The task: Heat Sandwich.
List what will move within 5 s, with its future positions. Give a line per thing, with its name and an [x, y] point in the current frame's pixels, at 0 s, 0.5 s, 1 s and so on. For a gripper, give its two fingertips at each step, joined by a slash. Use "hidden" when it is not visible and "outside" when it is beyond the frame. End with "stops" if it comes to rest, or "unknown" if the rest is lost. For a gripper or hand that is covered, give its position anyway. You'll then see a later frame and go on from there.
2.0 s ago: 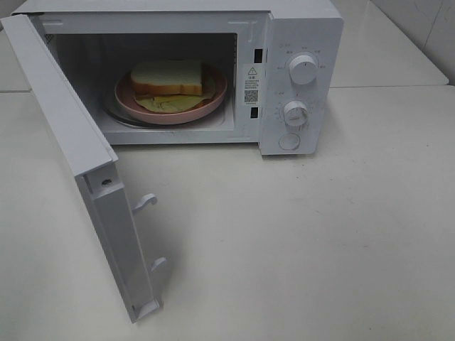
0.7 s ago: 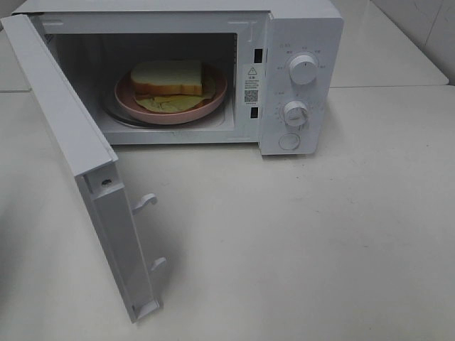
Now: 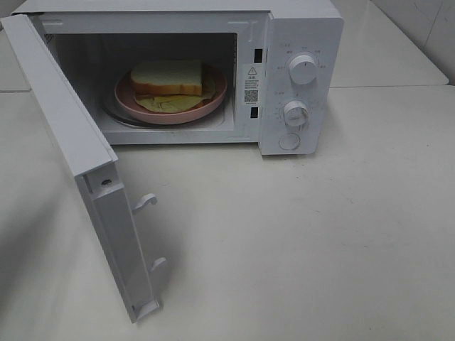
white microwave door: [80, 158] [98, 148] [144, 114] [146, 92] [146, 90] [146, 88] stops
left gripper: outside [44, 101]/[47, 111] [103, 87]/[106, 96] [160, 74]/[163, 84] [204, 65]/[207, 74] [242, 58]/[245, 66] [251, 59]/[255, 67] [254, 58]/[257, 66] [248, 64]/[252, 72] [234, 78]/[238, 87] [227, 120]/[229, 131]

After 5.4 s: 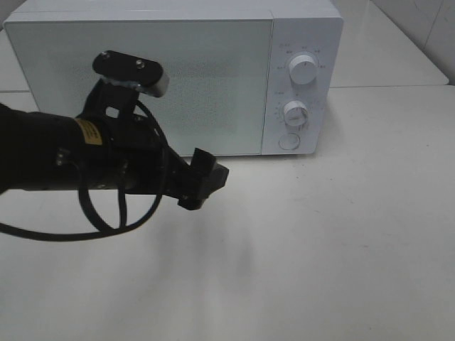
left gripper: [225, 169]/[225, 181] [113, 168]/[109, 182] outside outside outside outside outside outside outside outside outside

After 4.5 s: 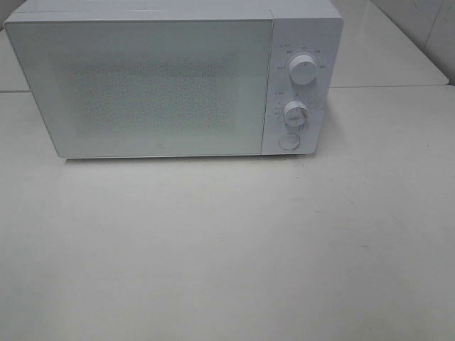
right gripper: outside outside outside outside [416, 88]/[432, 79] [369, 85]/[401, 81] [331, 98]/[370, 98] [304, 116]/[346, 117] [290, 126]/[332, 127] [279, 121]/[320, 121] [274, 113]/[314, 114]

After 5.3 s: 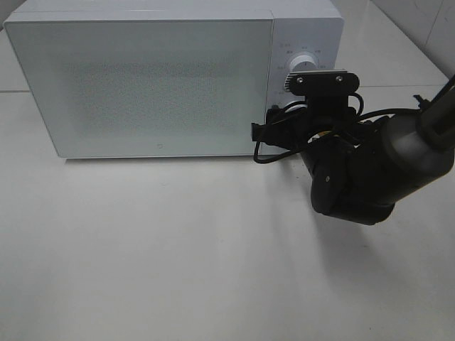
right gripper: [274, 110]/[313, 111] [279, 111]/[310, 112] [283, 113]/[306, 113] [286, 109]/[305, 117] [290, 105]/[301, 122] [294, 103]/[297, 124] [297, 103]/[294, 124] [298, 102]/[292, 124] [298, 99]/[292, 130] [298, 98]/[289, 137] [295, 106]/[284, 139]

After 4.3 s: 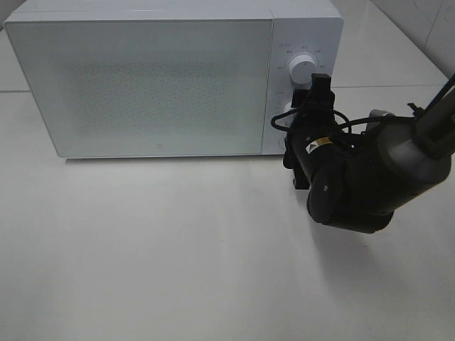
right gripper: [299, 94]/[291, 136] [297, 103]/[286, 138] [294, 111]/[281, 140] [271, 147]/[272, 143] [277, 201]/[284, 183] [325, 229]/[324, 214] outside outside outside outside outside

